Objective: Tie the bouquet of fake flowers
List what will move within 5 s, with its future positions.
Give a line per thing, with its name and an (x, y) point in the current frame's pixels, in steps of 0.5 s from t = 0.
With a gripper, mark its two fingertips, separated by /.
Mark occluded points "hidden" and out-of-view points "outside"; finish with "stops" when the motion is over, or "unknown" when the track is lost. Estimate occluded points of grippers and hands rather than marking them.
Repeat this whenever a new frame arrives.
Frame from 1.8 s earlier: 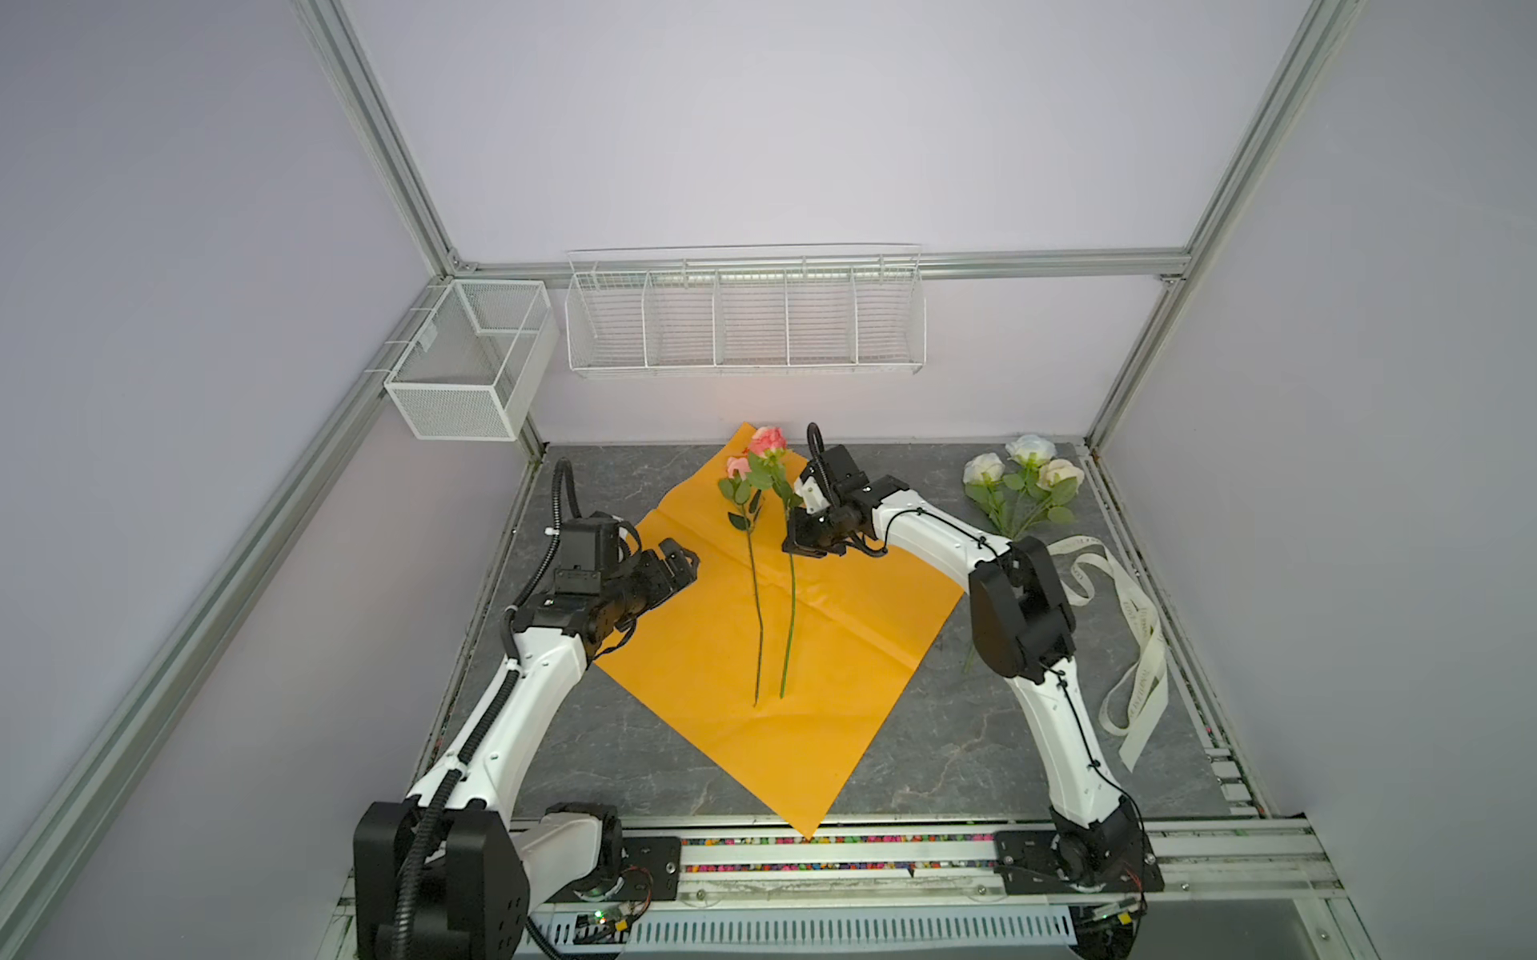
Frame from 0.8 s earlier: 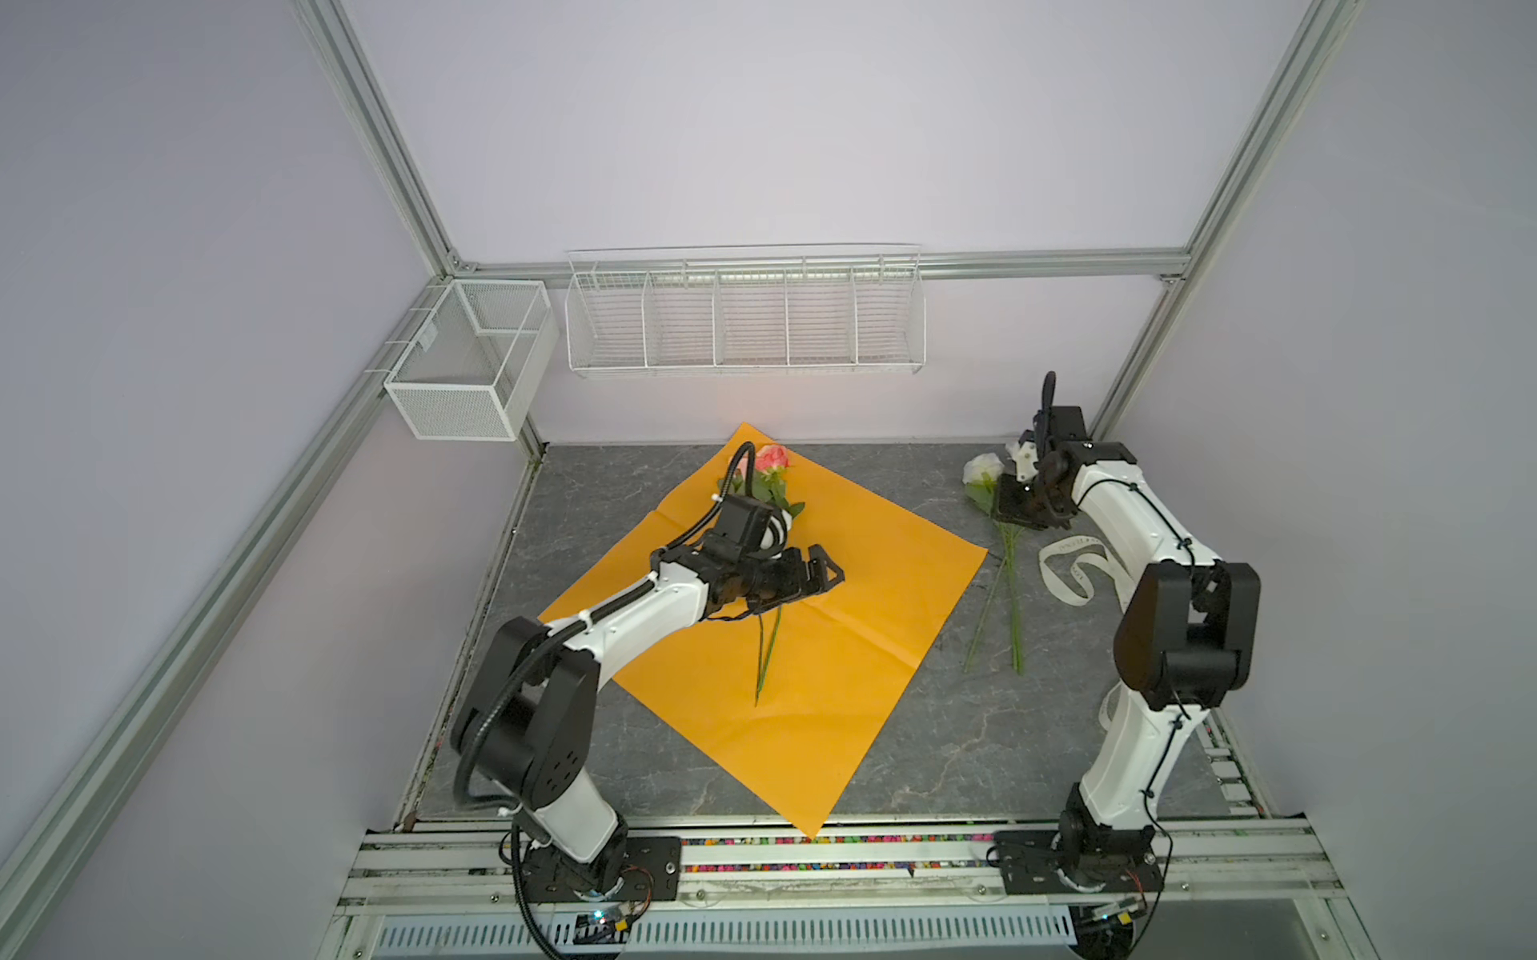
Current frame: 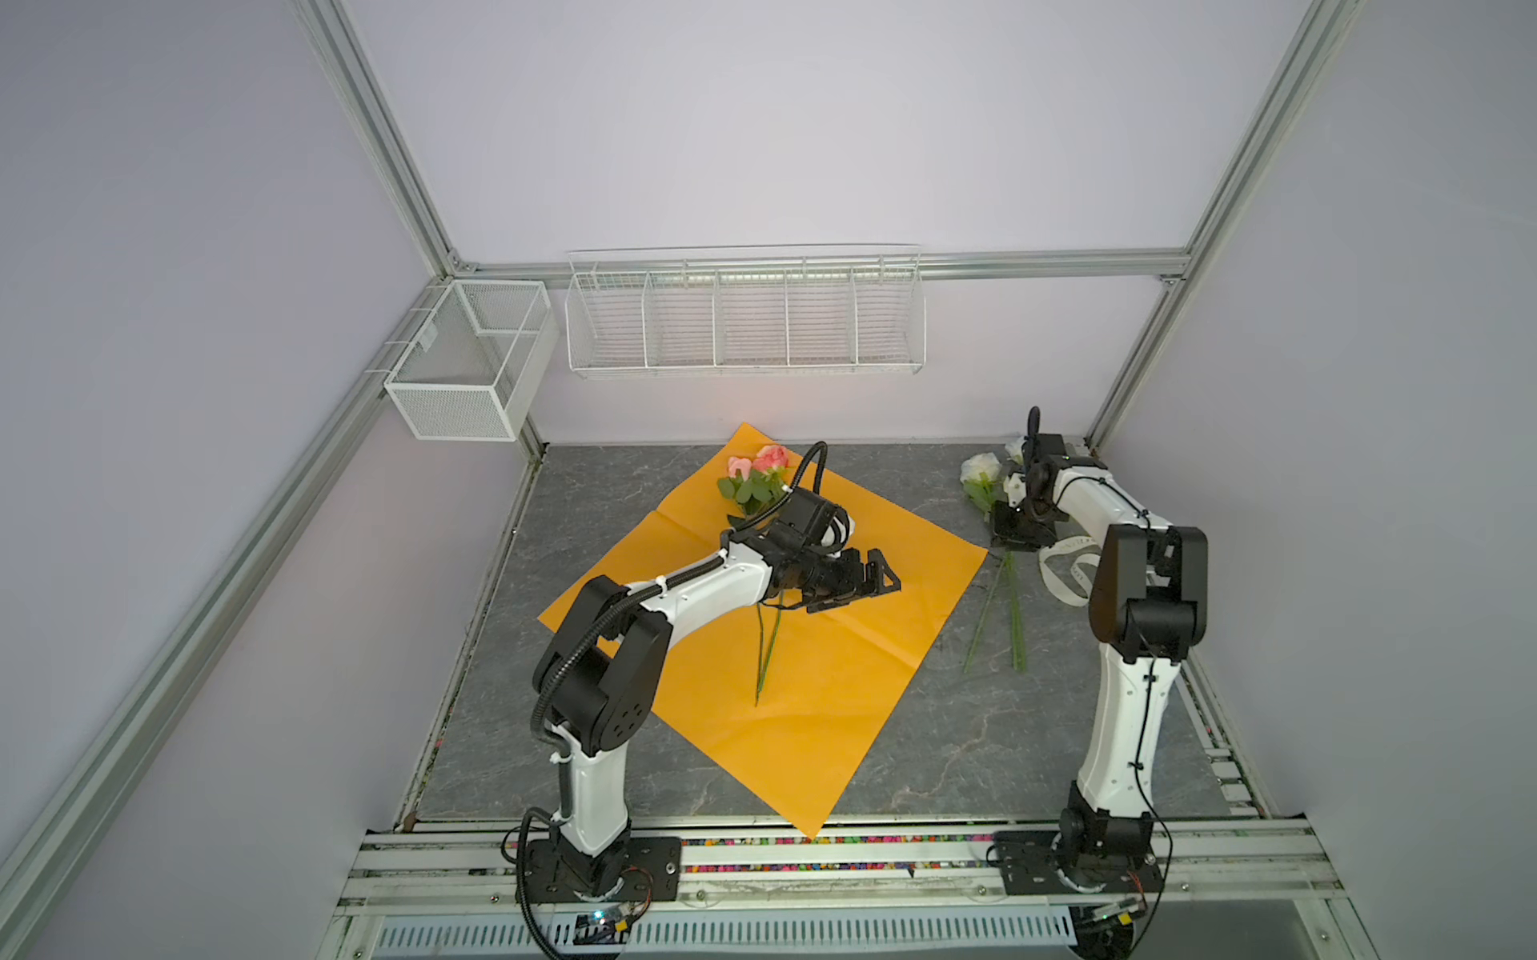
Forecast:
white rose: (1002, 542) (999, 538) (999, 535) (937, 502) (780, 533) stops
bluish white rose: (1016, 526) (1016, 526) (1016, 526) (1016, 526) (1016, 526) (1016, 526) (1015, 526) (1013, 526) (1011, 526) (964, 505) (792, 524)
left gripper: (901, 588)/(881, 554) (903, 583)/(881, 550) (901, 583)/(879, 550) (809, 552)/(800, 526) (711, 566)/(689, 538) (804, 563)/(782, 533) (872, 563)/(850, 531) (901, 565)/(881, 533) (931, 568)/(911, 535) (866, 548)/(846, 516) (721, 547)/(699, 518)
right gripper: (992, 540)/(1011, 547) (994, 540)/(1007, 545) (994, 540)/(1006, 545) (934, 516)/(944, 523) (778, 545)/(790, 550) (918, 518)/(934, 529) (1001, 505)/(1019, 518) (1000, 513)/(1016, 524) (999, 522)/(1012, 529) (957, 500)/(967, 507) (782, 517)/(794, 525)

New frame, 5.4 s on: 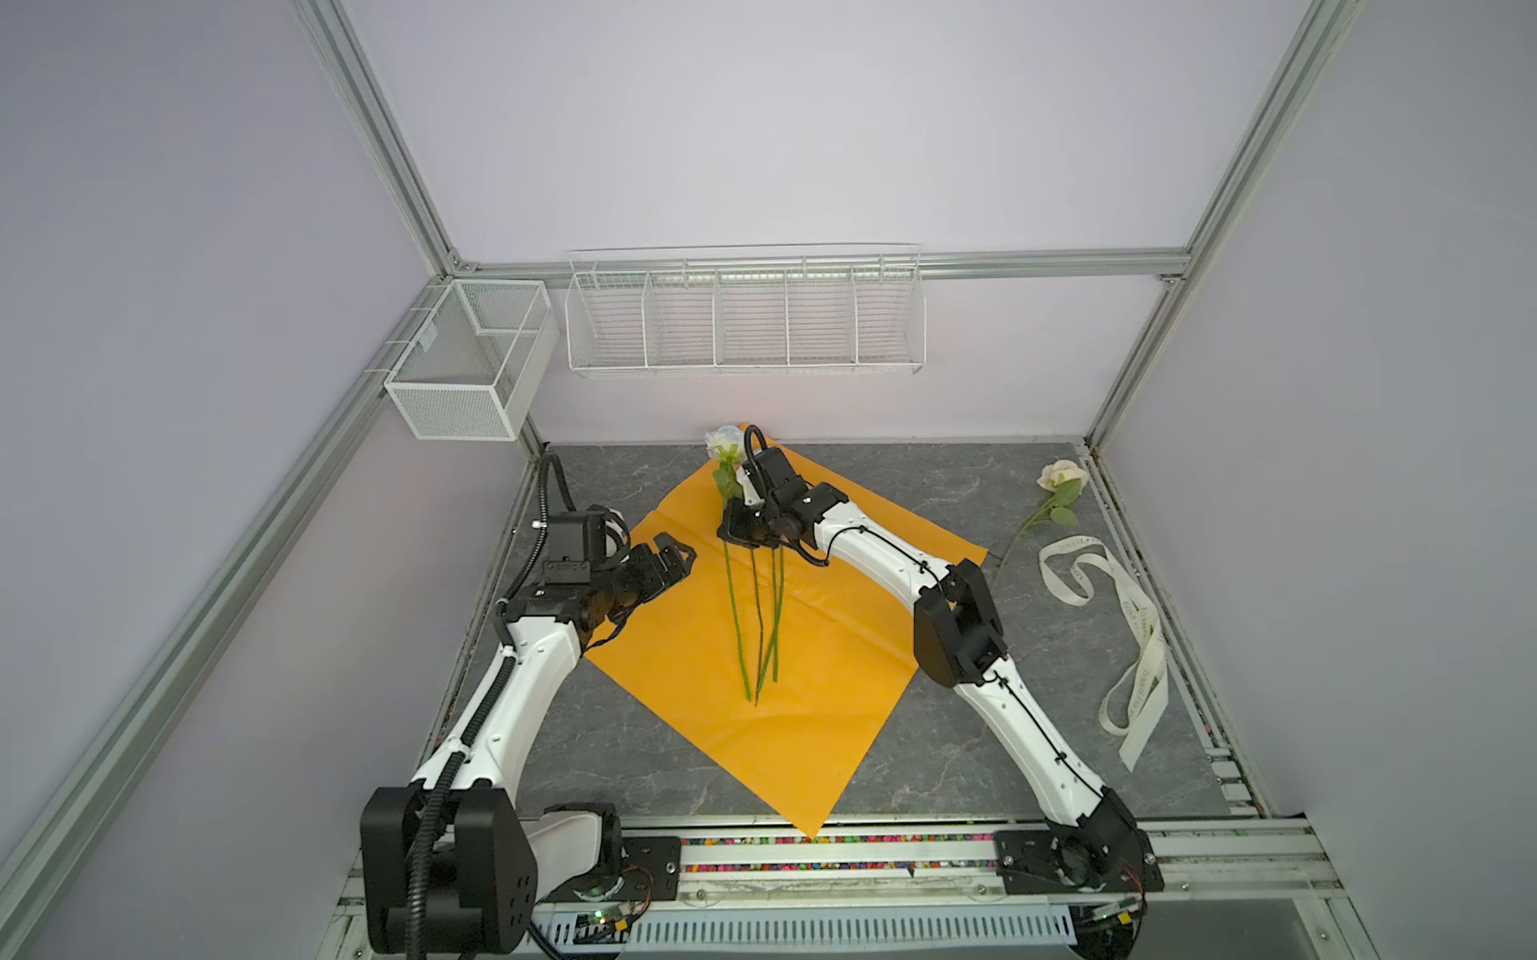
cream rose: (1021, 535) (1021, 535) (1021, 535) (1021, 535) (1020, 533) (1015, 521) (910, 499) (814, 531) (793, 541) stops
left gripper: (694, 564)/(672, 535) (704, 566)/(679, 538) (776, 564)/(751, 535) (898, 563)/(878, 528) (947, 578)/(928, 542) (924, 576)/(907, 540) (804, 545)/(788, 517) (740, 561)/(718, 532) (732, 566)/(707, 539) (736, 586)/(710, 559) (745, 619)/(719, 592)
right gripper: (721, 533)/(730, 540) (727, 530)/(740, 542) (844, 527)/(860, 542) (1008, 527)/(1028, 544) (1000, 528)/(1015, 539) (1003, 516)/(1014, 524) (901, 507)/(911, 512) (807, 535)/(818, 539) (792, 538)/(807, 547) (833, 578)/(852, 591) (840, 657)/(859, 672)

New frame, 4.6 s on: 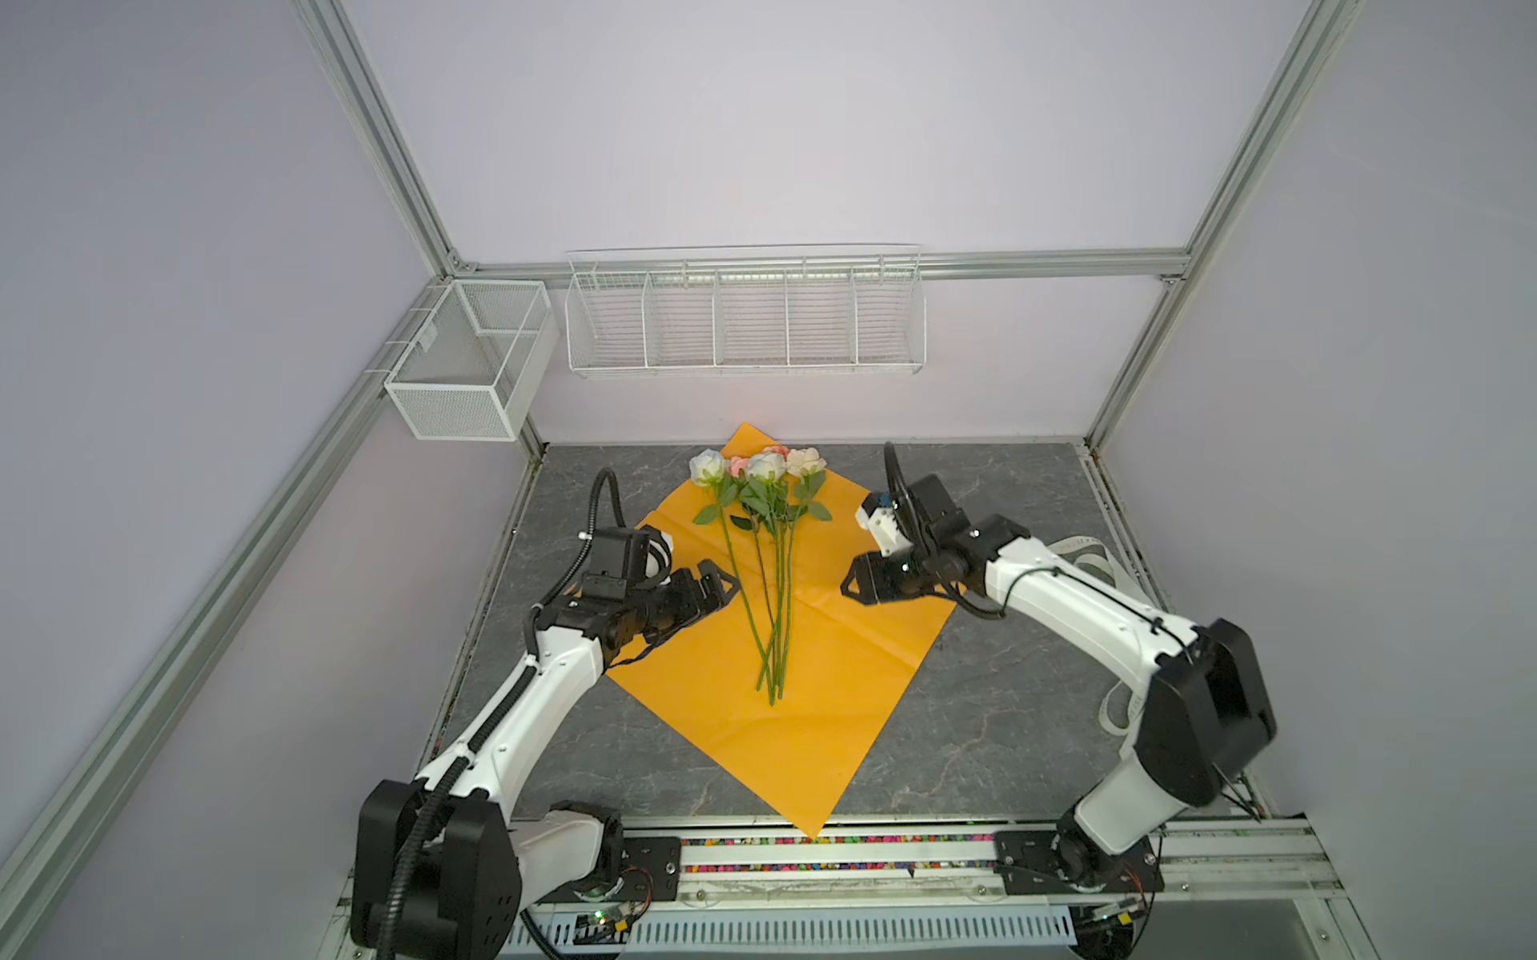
orange wrapping paper: (768, 617) (768, 617) (770, 612) (778, 588) (778, 581) (778, 569) stops
left gripper: (737, 590)/(711, 564) (747, 626)/(722, 599) (756, 651)/(732, 622) (766, 629)/(742, 600) (754, 619)/(730, 590) (742, 655)/(713, 631) (755, 649)/(728, 625) (768, 642)/(742, 618) (770, 642)/(745, 618) (764, 648)/(744, 627) (749, 659)/(736, 642)
right gripper: (843, 588)/(862, 602) (839, 675)/(858, 689) (832, 740)/(851, 755) (814, 720)/(831, 737) (812, 689)/(829, 710) (797, 646)/(814, 670) (797, 637)/(815, 657) (797, 628)/(816, 643) (802, 633)/(819, 648) (809, 660)/(822, 673) (825, 675)/(837, 687)

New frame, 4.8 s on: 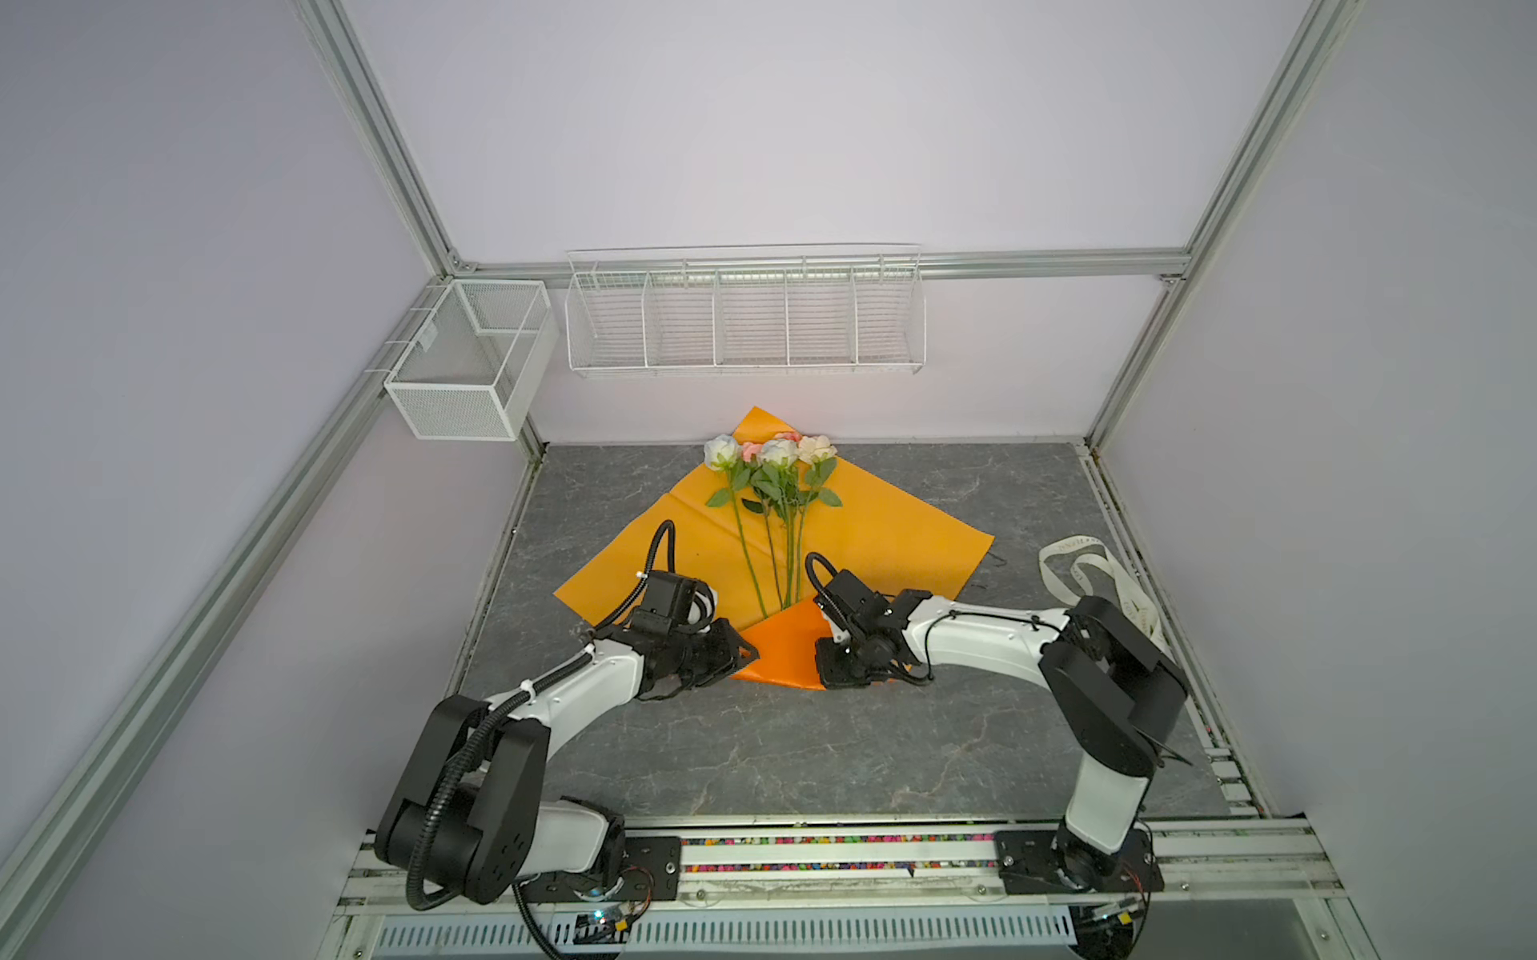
left gripper: (757, 655)/(742, 638) (739, 664)/(727, 648) (721, 673)/(712, 658) (704, 682)/(696, 667) (692, 678)/(683, 663) (678, 660)/(663, 640) (672, 641)/(648, 619) (671, 626)/(645, 602) (668, 609)/(662, 585) (666, 596)/(681, 575) (676, 596)/(682, 584)
right gripper: (819, 674)/(831, 686) (835, 677)/(846, 689) (851, 679)/(861, 691) (867, 682)/(877, 694) (839, 662)/(849, 674) (784, 661)/(794, 673) (766, 670)/(776, 682) stops

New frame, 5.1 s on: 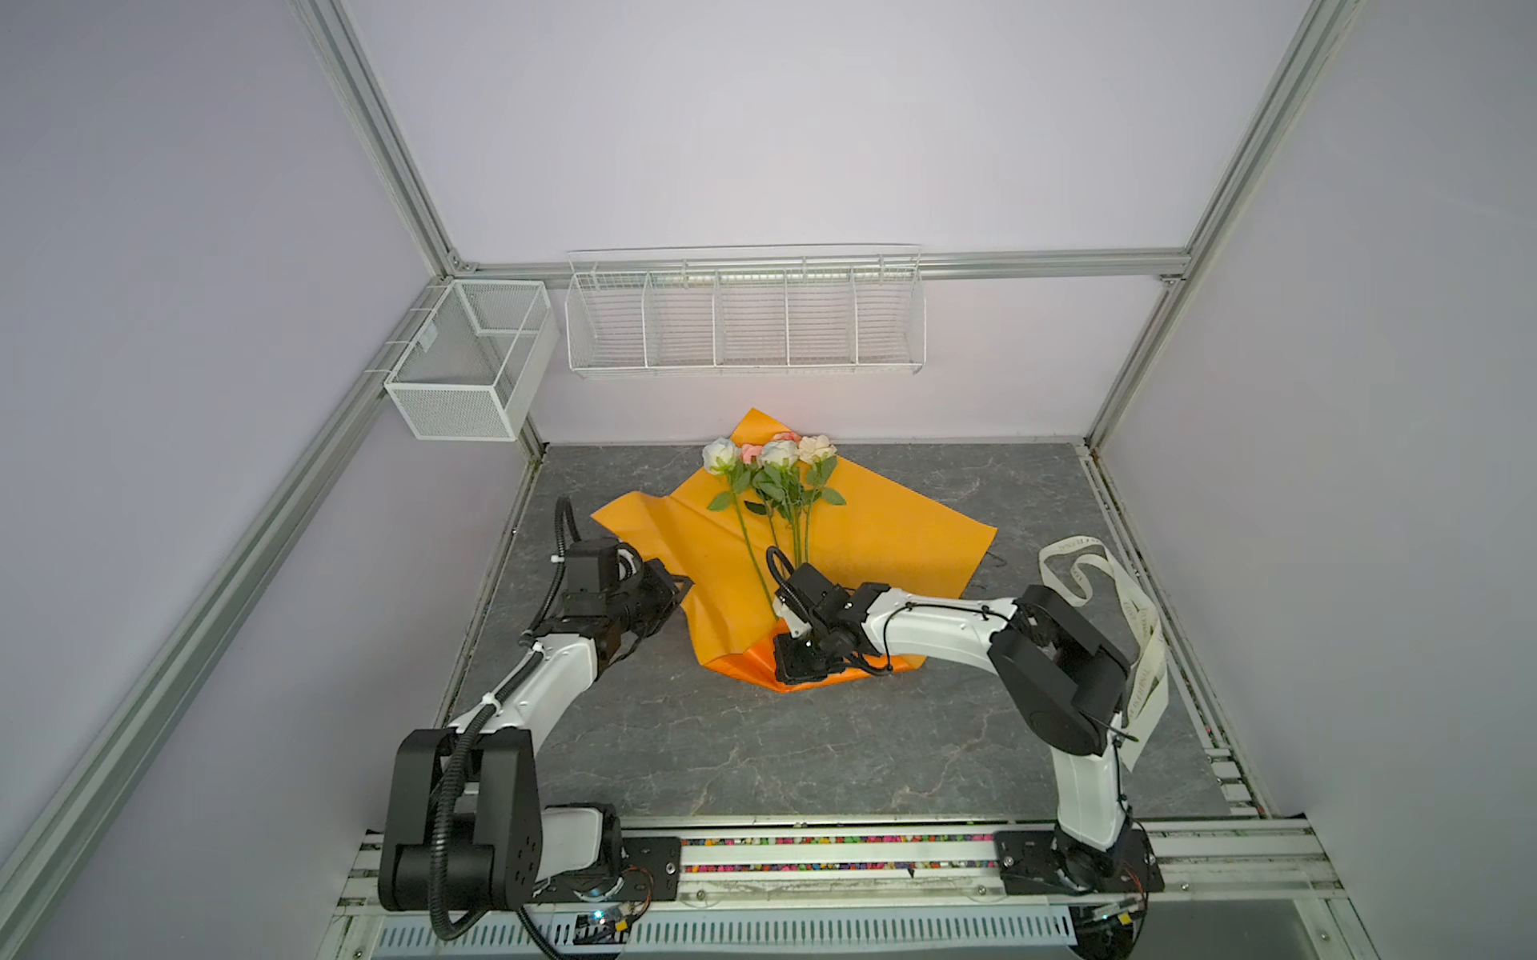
orange wrapping paper: (797, 557) (821, 555) (837, 554) stops
left gripper: (684, 590)/(689, 578) (736, 572)/(733, 561) (773, 562)/(766, 552) (788, 555)/(781, 546) (805, 559)/(797, 547) (808, 561)/(800, 544) (810, 562)/(800, 541) (811, 564)/(800, 538) (751, 524)/(760, 502) (733, 536)/(747, 512) (702, 512)/(713, 495)
right gripper: (778, 672)/(788, 684) (783, 669)/(794, 681) (795, 658)/(807, 670) (802, 664)/(811, 676) (806, 659)/(818, 671) (812, 659)/(823, 671) (817, 661)/(828, 673) stops

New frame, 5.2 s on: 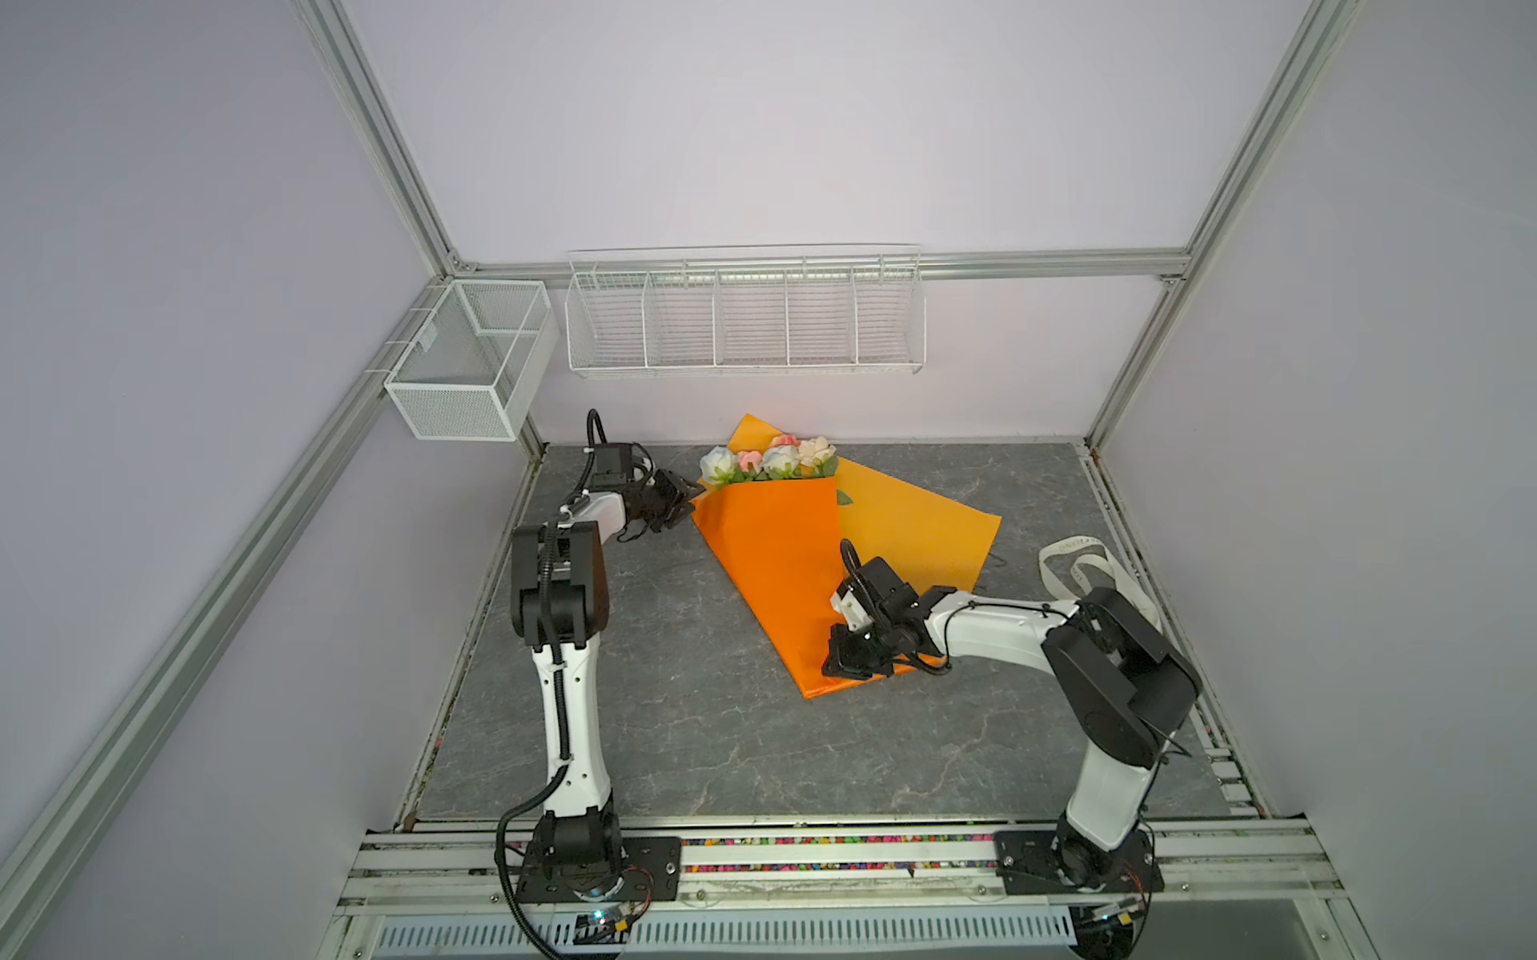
left gripper: (692, 504)/(701, 490) (713, 504)/(723, 492) (730, 540)/(742, 526) (692, 511)/(701, 498) (700, 501)/(708, 485) (748, 518)/(752, 499) (810, 593)/(822, 576) (812, 593)/(824, 576) (841, 610)/(855, 595) (841, 662)/(857, 646) (848, 629)/(865, 614)
right gripper: (824, 665)/(833, 677) (824, 665)/(833, 677) (826, 662)/(836, 674) (827, 662)/(836, 674) (827, 662)/(837, 674) (827, 657)/(838, 668) (838, 642)/(852, 656) (824, 670)/(836, 682) (845, 634)/(860, 648) (944, 634)/(963, 653) (939, 643)/(958, 660)

